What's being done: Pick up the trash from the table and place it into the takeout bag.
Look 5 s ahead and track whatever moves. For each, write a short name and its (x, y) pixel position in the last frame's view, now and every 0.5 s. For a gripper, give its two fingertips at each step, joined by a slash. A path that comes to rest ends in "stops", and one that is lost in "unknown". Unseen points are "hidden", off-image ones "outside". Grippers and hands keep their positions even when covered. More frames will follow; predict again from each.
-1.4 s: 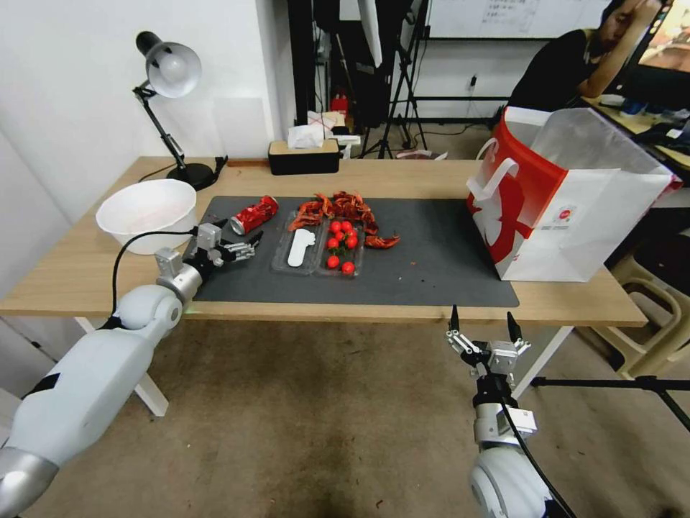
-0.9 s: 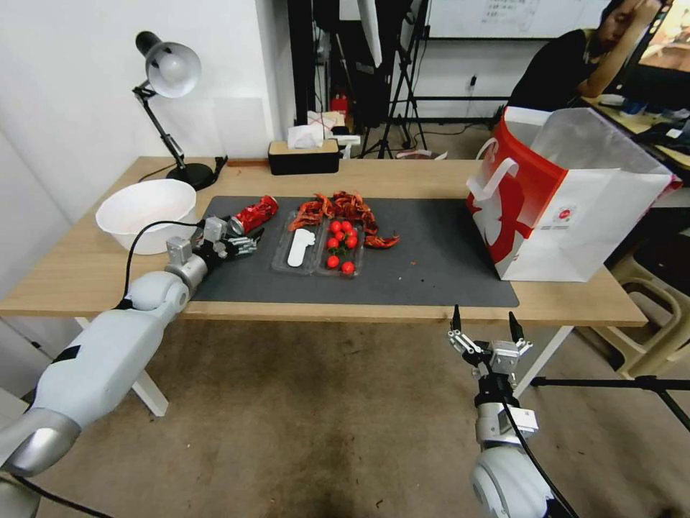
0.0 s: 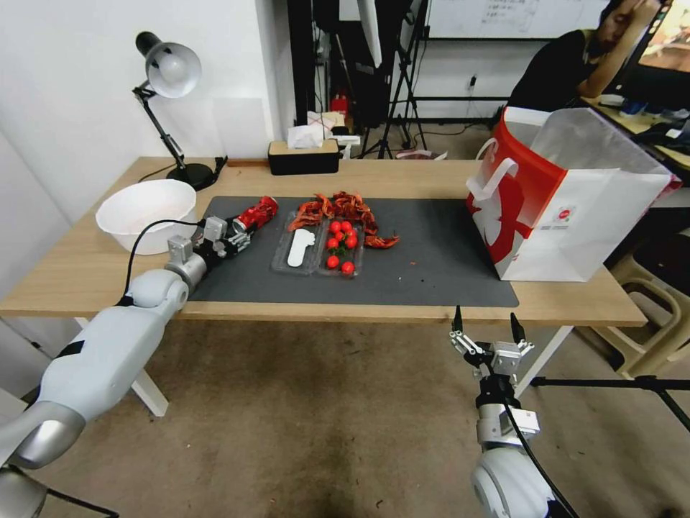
crushed red soda can: (256, 215) (302, 170) (405, 122) (497, 111) (553, 105) hidden hidden hidden hidden hidden hidden
robot's left gripper: (239, 218)/(256, 224) (260, 189)/(277, 197) (334, 138)/(351, 149) (481, 99)/(502, 115) (544, 107)/(567, 124) (546, 118)/(573, 138) (524, 105)/(567, 134) (402, 121)/(438, 143) (375, 131)/(410, 151) (300, 160)/(335, 176) (229, 209)/(269, 222)

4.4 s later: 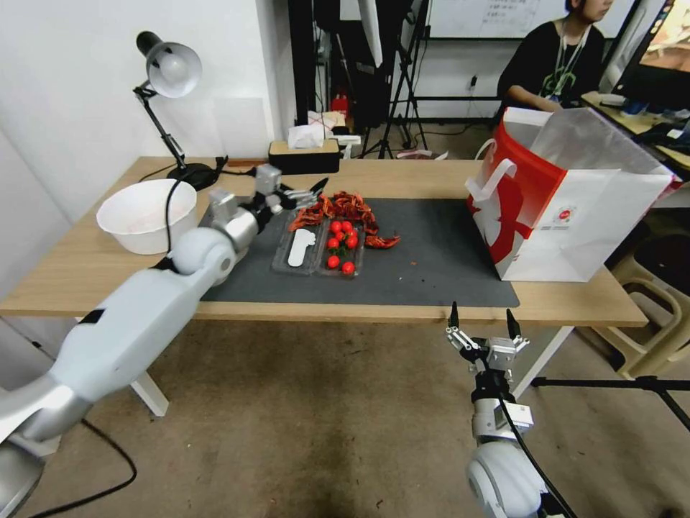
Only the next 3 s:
robot's left gripper: (316, 156)/(350, 173) (237, 199)/(276, 212) (197, 238)/(243, 247) (168, 279)/(218, 284) (159, 299)/(212, 302) (173, 309)/(224, 312) (181, 303)/(231, 308)

